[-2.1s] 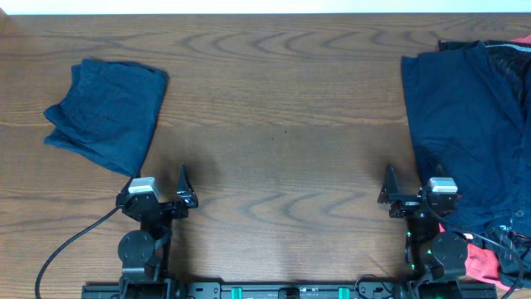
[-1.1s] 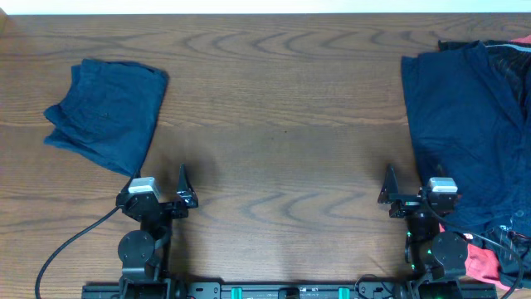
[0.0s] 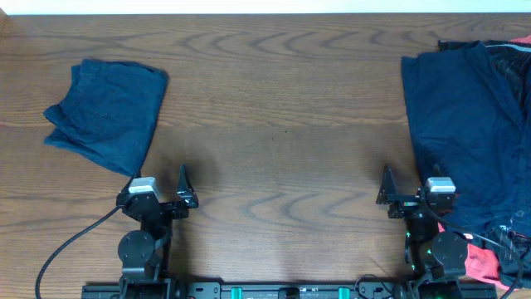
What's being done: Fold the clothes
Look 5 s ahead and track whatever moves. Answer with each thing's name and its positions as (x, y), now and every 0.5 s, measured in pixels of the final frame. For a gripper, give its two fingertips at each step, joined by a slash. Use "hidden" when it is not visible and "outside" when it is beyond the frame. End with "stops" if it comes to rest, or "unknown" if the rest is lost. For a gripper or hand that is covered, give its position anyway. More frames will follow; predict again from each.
navy blue shorts: (475, 137) (475, 137) (475, 137) (475, 137) (475, 137) (470, 137) (409, 144) (341, 148) (335, 145) (334, 144) (310, 134)
robot's left gripper: (141, 171)/(183, 166) (153, 176)/(193, 173) (156, 174)/(197, 167) (164, 186)/(203, 179) (164, 187)/(203, 179) (165, 187)/(203, 179) (165, 184)/(203, 176) (169, 180)/(207, 172) (198, 179)/(232, 168) (232, 166)/(241, 163) (190, 85)/(203, 81)
robot's right gripper: (387, 166)/(433, 165) (388, 166)/(434, 168) (390, 145)/(434, 147) (411, 171)/(442, 173) (436, 181)/(436, 181) (431, 158)/(431, 158) (317, 141)/(317, 141) (270, 134)/(306, 121) (362, 137)/(406, 138) (373, 144)/(418, 147) (374, 146)/(418, 149)

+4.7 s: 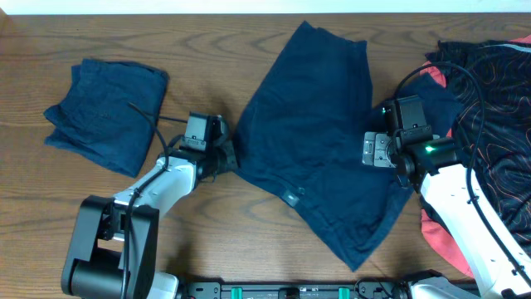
navy blue shorts: (334, 143) (294, 129) (273, 121) stops
robot's left gripper: (233, 157)/(233, 156) (176, 104)/(211, 91) (198, 202)/(235, 189) (216, 221)/(236, 212) (212, 221)/(232, 212) (212, 221)/(232, 212) (212, 221)/(232, 212) (201, 228)/(234, 212) (216, 239)/(247, 216) (223, 238)/(239, 213) (226, 225)/(227, 224)
robot's right gripper: (374, 145)/(418, 148) (374, 145)/(418, 148) (385, 130)/(425, 140) (383, 134)/(411, 142) (354, 127)/(378, 137) (348, 121)/(363, 133) (358, 135)/(358, 135) (395, 174)/(395, 174) stops

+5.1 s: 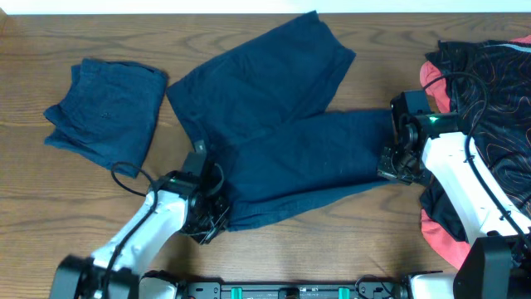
navy blue shorts: (275, 125) (264, 149) (261, 149) (261, 153) (261, 153) (261, 153) (261, 153) (264, 152) (265, 142) (260, 129) (254, 116)
robot's left gripper: (224, 228)/(225, 227) (210, 253)/(210, 252) (192, 192)/(192, 191) (197, 212)/(198, 211) (200, 214)/(201, 213) (200, 214)/(201, 214) (200, 215)/(201, 214) (211, 226)/(212, 226) (219, 231)/(219, 230) (193, 165)/(194, 165) (176, 136)/(177, 135)
robot's right gripper: (396, 178)/(396, 178) (401, 173)/(401, 173) (395, 103)/(395, 103) (363, 177)/(385, 186) (349, 181)/(362, 197) (348, 184)/(362, 204) (355, 197)/(355, 197) (384, 193)/(384, 193) (408, 147)/(408, 147) (365, 56)/(365, 56) (326, 38)/(326, 38)

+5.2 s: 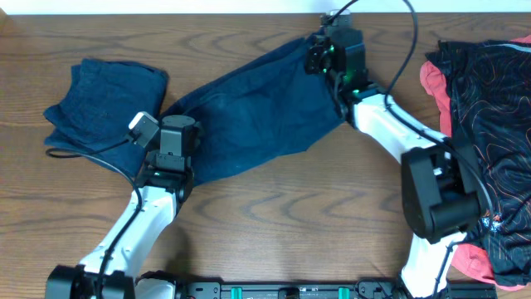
navy blue shorts: (251, 112) (251, 113) (251, 113) (251, 113) (253, 115) (256, 119) (280, 149) (290, 161) (294, 162) (296, 161) (298, 158)
robot's left gripper: (169, 134)/(171, 133) (160, 123)/(180, 102) (176, 142)/(201, 127) (193, 156)/(218, 144) (194, 156)/(219, 144) (194, 159)/(218, 147) (205, 192)/(228, 181) (203, 170)/(228, 162) (204, 171)/(230, 163) (208, 169)/(233, 161) (209, 169)/(234, 161)
robot's right gripper: (314, 37)/(314, 37) (293, 49)/(322, 45) (349, 70)/(389, 73) (334, 107)/(364, 110) (321, 91)/(345, 92) (335, 96)/(335, 96) (376, 165)/(376, 165) (373, 133)/(409, 147) (362, 104)/(392, 107) (355, 107)/(377, 109) (363, 113)/(363, 113)

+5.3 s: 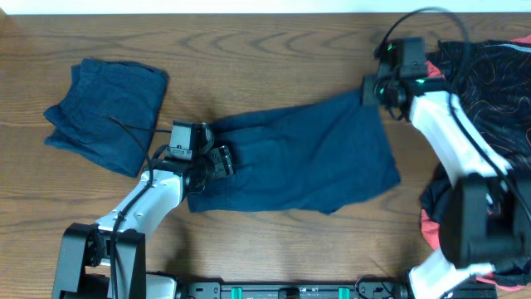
navy blue shorts: (299, 156) (302, 148) (296, 151) (290, 153) (284, 154) (276, 154) (269, 154) (258, 153) (245, 142) (240, 132) (242, 126)
robot's left gripper: (209, 169)/(234, 161) (211, 169)/(235, 160) (206, 163)/(236, 153) (179, 170)/(213, 156) (189, 186)/(220, 170) (218, 176)/(223, 173) (207, 180)/(208, 180) (197, 162)/(198, 162) (191, 145)/(192, 144) (193, 131)/(194, 131) (200, 120)/(201, 119)
robot's right gripper: (370, 84)/(370, 84) (366, 69)/(366, 69) (368, 80)/(383, 82) (333, 113)/(347, 112) (295, 163)/(307, 160) (294, 169)/(306, 166) (287, 174)/(295, 172) (249, 177)/(258, 173) (243, 172)/(258, 166) (278, 155)/(292, 151) (250, 174)/(263, 167)

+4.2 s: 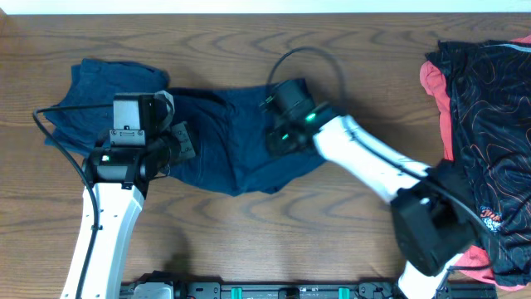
navy blue shorts: (239, 135) (241, 130) (242, 124) (248, 131) (256, 128) (261, 126) (266, 126) (271, 128) (273, 130) (275, 130) (277, 130)
robot's left gripper: (189, 138)/(190, 138) (199, 131)/(200, 131) (204, 111)/(204, 111) (211, 122)/(212, 122) (214, 118)/(214, 118) (229, 116)/(230, 115) (247, 109)/(255, 107) (263, 103)/(276, 101) (240, 109)/(257, 105) (238, 148)/(254, 143) (251, 185)/(254, 184)
robot's right gripper: (270, 144)/(285, 140) (263, 166)/(277, 161) (236, 180)/(249, 172) (238, 183)/(255, 175) (292, 134)/(307, 130) (297, 147)/(311, 143) (281, 162)/(296, 157) (301, 159)/(323, 157) (316, 134)/(340, 130) (294, 161)/(310, 157) (322, 149)/(339, 146)

